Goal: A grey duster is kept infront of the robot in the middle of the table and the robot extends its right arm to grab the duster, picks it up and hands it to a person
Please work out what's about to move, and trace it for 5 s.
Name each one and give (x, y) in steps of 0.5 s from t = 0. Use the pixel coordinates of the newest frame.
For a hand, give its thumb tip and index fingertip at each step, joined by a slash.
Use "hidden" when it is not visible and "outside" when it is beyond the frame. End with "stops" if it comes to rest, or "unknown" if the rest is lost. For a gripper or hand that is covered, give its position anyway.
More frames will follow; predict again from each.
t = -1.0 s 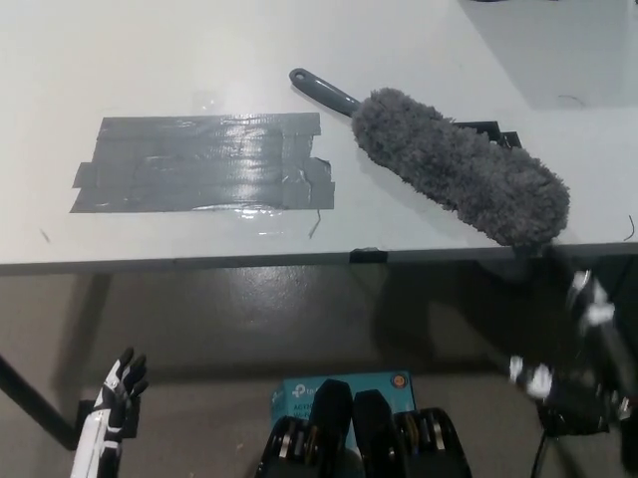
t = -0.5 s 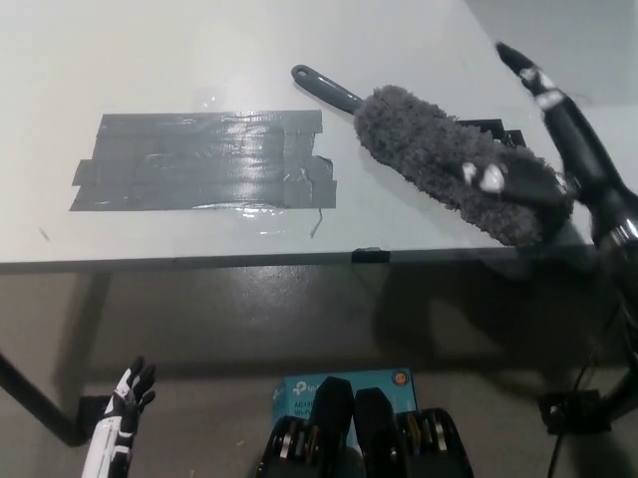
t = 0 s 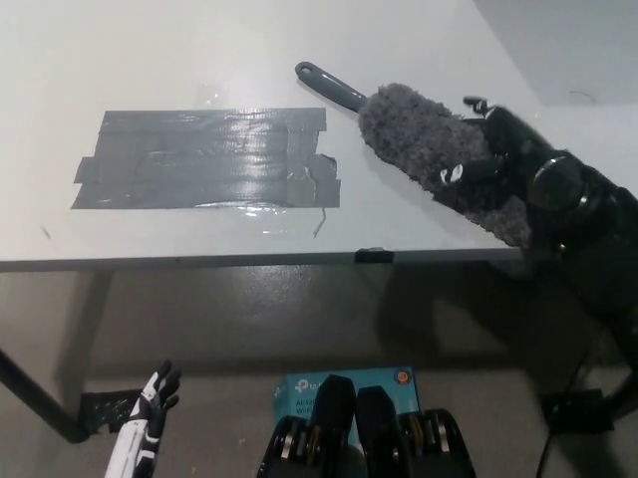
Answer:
grey fluffy duster: (450, 157) (451, 157) (450, 156) (457, 160) (459, 178) (450, 200) (419, 247) (410, 252) (423, 224) (431, 180) (421, 104)
left robot hand: (159, 410)/(167, 361) (170, 414)/(176, 362) (178, 410)/(181, 357) (179, 401)/(182, 349) (181, 404)/(183, 355) (182, 405)/(183, 356) (182, 407)/(183, 360) (182, 403)/(183, 356) (182, 395)/(183, 347) (175, 387)/(177, 339) (171, 380)/(172, 331)
right robot hand: (435, 180)/(465, 101) (441, 191)/(462, 123) (445, 182)/(470, 126) (449, 170)/(475, 133) (450, 184)/(479, 161) (448, 204)/(474, 192) (418, 245)/(447, 239) (410, 245)/(441, 243) (428, 210)/(461, 212) (452, 193)/(460, 192) (473, 199)/(423, 184)
human hand: outside outside outside outside outside outside outside outside (402, 82)/(373, 99) (410, 70)/(378, 74) outside

